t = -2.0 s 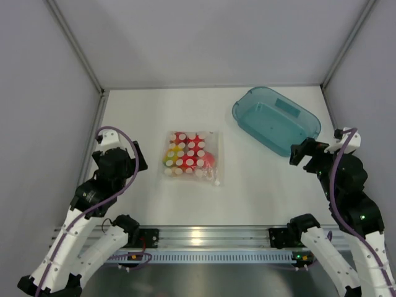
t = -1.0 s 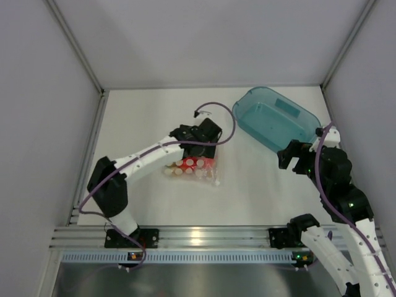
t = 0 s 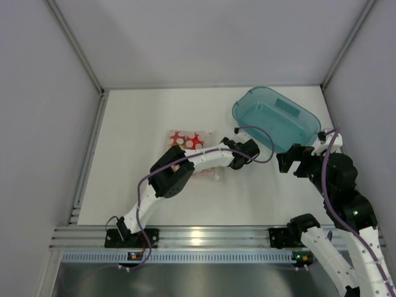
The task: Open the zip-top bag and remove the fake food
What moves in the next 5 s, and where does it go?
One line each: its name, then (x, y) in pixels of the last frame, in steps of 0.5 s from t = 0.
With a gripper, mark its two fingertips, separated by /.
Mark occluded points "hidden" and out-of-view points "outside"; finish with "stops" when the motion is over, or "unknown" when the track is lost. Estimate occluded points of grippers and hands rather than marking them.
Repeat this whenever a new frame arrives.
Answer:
clear zip-top bag with white dots: (192, 155) (188, 150) (210, 155) (210, 162) (212, 167) (219, 171) (225, 176) (223, 178) (224, 178) (227, 181) (229, 178)
fake peach: hidden hidden (217, 153) (213, 159) (212, 163) (216, 167) (220, 173) (220, 178) (220, 178) (222, 177) (226, 175)
fake red bell pepper: hidden (187, 165) (216, 161) (213, 170) (219, 174) (228, 179) (233, 184) (234, 187) (233, 187) (237, 188) (244, 186)
fake red tomato: (194, 142) (185, 138) hidden hidden (205, 158) (210, 160) hidden hidden (205, 167) (211, 171) (215, 170)
robot's left gripper: (210, 153)/(213, 155) (208, 141)/(208, 141) (199, 126)/(199, 126) (201, 134)/(201, 134) (198, 135)/(198, 135) (190, 127)/(214, 128) (220, 145)/(225, 168) (234, 156)/(234, 170) (236, 164)/(235, 170) (234, 165)/(234, 165) (216, 153)/(216, 154)
robot's right gripper: (278, 153)/(302, 155) (265, 159)/(286, 158) (232, 165)/(244, 155) (209, 162)/(223, 151) (214, 151)/(214, 151) (223, 158)/(223, 158) (230, 169)/(230, 169) (227, 174)/(227, 174) (226, 173)/(226, 173) (230, 170)/(230, 170) (236, 167)/(236, 167)

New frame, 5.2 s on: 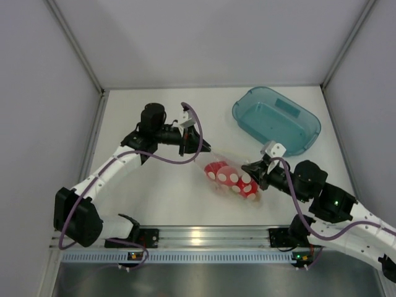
clear zip-top bag with white dots: (230, 176) (231, 173) (235, 178) (238, 182) (238, 183) (237, 183) (237, 182) (237, 182) (236, 181) (217, 161) (188, 138)
fake peach: (228, 175) (231, 173) (234, 177) (236, 181) (236, 183) (235, 182) (236, 181) (235, 181) (234, 181) (218, 163) (193, 140)
fake red bell pepper: (247, 186) (250, 184) (253, 188) (255, 191) (255, 191) (254, 190) (254, 190) (254, 190) (252, 190) (221, 170) (178, 148)
fake yellow-green mango: hidden hidden hidden (243, 194) (244, 195) (243, 195) (243, 194) (243, 194) (241, 194) (217, 165) (187, 132)
fake red tomato: (216, 170) (218, 168) (222, 174) (224, 179) (223, 181) (222, 180) (223, 179) (222, 179) (221, 179) (213, 155) (195, 126)
robot's left gripper: (210, 148)/(210, 148) (192, 141)/(192, 141) (199, 133)/(203, 145) (215, 134)/(218, 149) (218, 143)/(219, 157) (218, 144)/(220, 158) (215, 142)/(218, 157) (218, 146)/(219, 159) (220, 156)/(220, 157) (210, 142)/(210, 142) (182, 123)/(182, 123)
robot's right gripper: (242, 166)/(242, 166) (250, 164)/(250, 164) (247, 166)/(247, 166) (245, 169)/(245, 169) (245, 170)/(245, 170) (245, 169)/(246, 169) (246, 168)/(246, 168) (246, 169)/(246, 169) (244, 169)/(244, 169) (237, 166)/(247, 156) (223, 152)/(242, 151)

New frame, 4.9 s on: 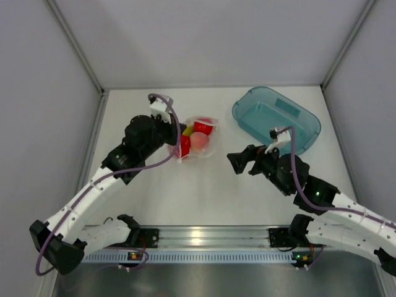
clear zip-top bag with white dots: (194, 138) (184, 142) (197, 153) (210, 155) (211, 156) (210, 158) (209, 159) (204, 162) (200, 161) stops
fake peach: (199, 141) (189, 143) (203, 153) (214, 158) (216, 157) (218, 160) (218, 162) (214, 169) hidden hidden hidden
fake red bell pepper: (183, 145) (177, 156) (193, 165) (205, 166) (205, 167) (205, 169) (206, 170) (201, 173) stops
fake yellow-green mango: (187, 132) hidden (185, 160) (192, 159) (195, 160) (196, 160) hidden hidden hidden (180, 154) (181, 155)
fake red tomato: (203, 127) (185, 130) (196, 143) (206, 145) (209, 146) (212, 148) (212, 147) hidden (200, 146) stops
small fake pinkish-red fruit: (174, 149) (165, 162) (182, 176) (192, 177) (191, 176) (191, 177) (192, 177) (187, 178) hidden hidden hidden
robot's left gripper: (186, 126)/(186, 126) (184, 131)/(184, 131) (197, 136)/(197, 136) (195, 134)/(195, 134) (203, 137)/(203, 137) (213, 140)/(213, 140) (213, 140)/(213, 140) (211, 147)/(211, 147) (208, 152)/(208, 152) (203, 152)/(203, 152) (202, 152)/(202, 152)
robot's right gripper: (228, 154)/(248, 150) (211, 147)/(227, 152) (216, 147)/(223, 150) (240, 148)/(240, 148) (244, 157)/(249, 158) (226, 144)/(234, 143) (213, 151)/(225, 153) (209, 158)/(224, 162) (201, 154)/(215, 159) (198, 154)/(212, 160) (205, 158)/(218, 162)

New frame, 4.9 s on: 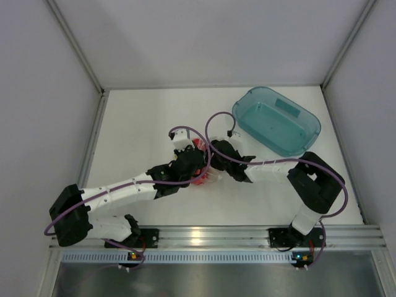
clear zip-top bag with white dots: (200, 161) (204, 161) (204, 161) (206, 162) (207, 163) (209, 162) (210, 160) (203, 161) (193, 163) (191, 167) (184, 171)
fake peach: hidden (217, 161) (226, 151) (270, 124) (269, 115) (269, 121) hidden (283, 133) (287, 135) (287, 134) (284, 134)
fake red bell pepper: (199, 174) (200, 174) (200, 174) (199, 174) (198, 174) (199, 173) (207, 170) (202, 170) (196, 171) hidden hidden
fake yellow-green mango: (181, 155) (182, 155) (182, 155) (182, 155) hidden hidden hidden hidden hidden (174, 161) (162, 167)
fake red tomato: (198, 146) (200, 146) (200, 145) (198, 145) (200, 147) (202, 147) (205, 149) (202, 147) (197, 147) (192, 150) (180, 152)
small fake pinkish-red fruit: hidden hidden hidden hidden hidden hidden (184, 177) hidden (171, 166) (169, 173) (161, 181)
robot's left gripper: (202, 152)/(202, 152) (202, 152)/(202, 152) (201, 153)/(201, 153) (204, 155)/(204, 155) (208, 154)/(208, 154) (210, 151)/(210, 151) (210, 146)/(210, 146) (208, 148)/(208, 148) (203, 156)/(203, 156) (204, 156)/(204, 156) (194, 163)/(194, 163)
robot's right gripper: (203, 156)/(215, 162) (210, 152)/(224, 155) (222, 146)/(237, 148) (267, 114)/(283, 120) (266, 107)/(280, 113) (262, 102)/(280, 111) (228, 144)/(237, 146) (204, 161)/(218, 163) (201, 163)/(214, 168) (196, 162)/(206, 168) (181, 168)/(195, 173)

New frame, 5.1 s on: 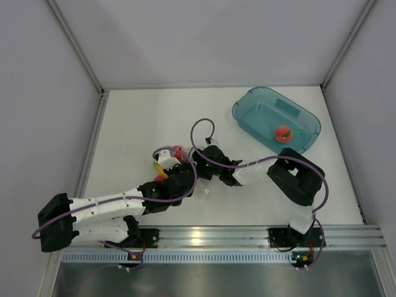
clear zip-top bag with white dots: (183, 171) (181, 172) (183, 172) (184, 172) (184, 172) (186, 173) (192, 172) (202, 170) (204, 171) (211, 172) (205, 170)
fake red bell pepper: hidden (192, 178) (198, 174) (217, 157) (259, 124) (263, 119) (264, 116) stops
fake yellow-green mango: (161, 168) (159, 170) (160, 170) (160, 170) (160, 170) (161, 169) hidden hidden hidden (204, 177) (197, 177)
fake red tomato: (178, 153) (175, 154) (175, 155) (175, 155) (176, 156) (178, 157) hidden hidden (199, 157) hidden (196, 155)
small fake pinkish-red fruit: (160, 182) (159, 183) (158, 183) (158, 183) (158, 183) hidden hidden (179, 191) (185, 191) (195, 191) (186, 188)
robot's left gripper: (193, 164)/(193, 164) (188, 163)/(188, 163) (187, 163)/(187, 163) (187, 164)/(187, 164) (188, 165)/(188, 165) (192, 165)/(192, 165) (198, 159)/(198, 159) (203, 156)/(203, 156) (211, 156)/(211, 156) (215, 154)/(215, 154) (206, 159)/(206, 159)
robot's right gripper: (179, 169)/(194, 173) (181, 172)/(193, 175) (190, 167)/(202, 169) (209, 154)/(221, 155) (264, 112)/(276, 118) (269, 104)/(283, 109) (261, 109)/(276, 115) (222, 140)/(231, 141) (208, 156)/(215, 156) (208, 158)/(219, 159) (201, 159)/(212, 159)

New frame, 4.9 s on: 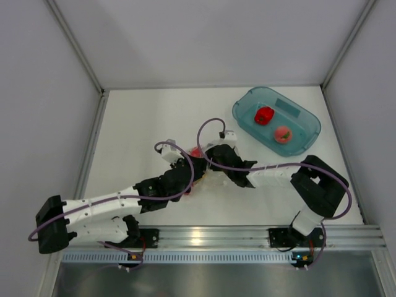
clear zip-top bag with white dots: (206, 170) (198, 171) (189, 175) (189, 176) (212, 172) (225, 166) (218, 165) (214, 165) (207, 165) stops
fake yellow-green mango: (197, 177) hidden (167, 171) (168, 172) (202, 178) (219, 167) (218, 166) hidden hidden hidden (209, 161)
fake red tomato: (197, 155) (191, 156) hidden hidden hidden (226, 153) (223, 153) (216, 154) stops
small fake pinkish-red fruit: (186, 188) hidden (171, 199) (169, 201) (190, 188) (206, 180) (202, 179) (198, 177) hidden hidden hidden
robot's left gripper: (207, 159)/(207, 159) (204, 159)/(204, 159) (200, 161)/(200, 161) (198, 161)/(198, 161) (217, 154)/(217, 154) (212, 155)/(212, 155) (203, 157)/(203, 157) (201, 157)/(201, 157) (201, 156)/(201, 156) (197, 155)/(197, 155) (197, 155)/(197, 155)
robot's right gripper: (203, 159)/(215, 160) (191, 162)/(200, 161) (182, 178)/(190, 175) (187, 176)/(193, 174) (197, 169)/(203, 168) (231, 161)/(239, 160) (217, 166)/(225, 164) (209, 172)/(223, 167) (202, 167)/(212, 163) (202, 166)/(211, 163) (207, 170)/(217, 166)

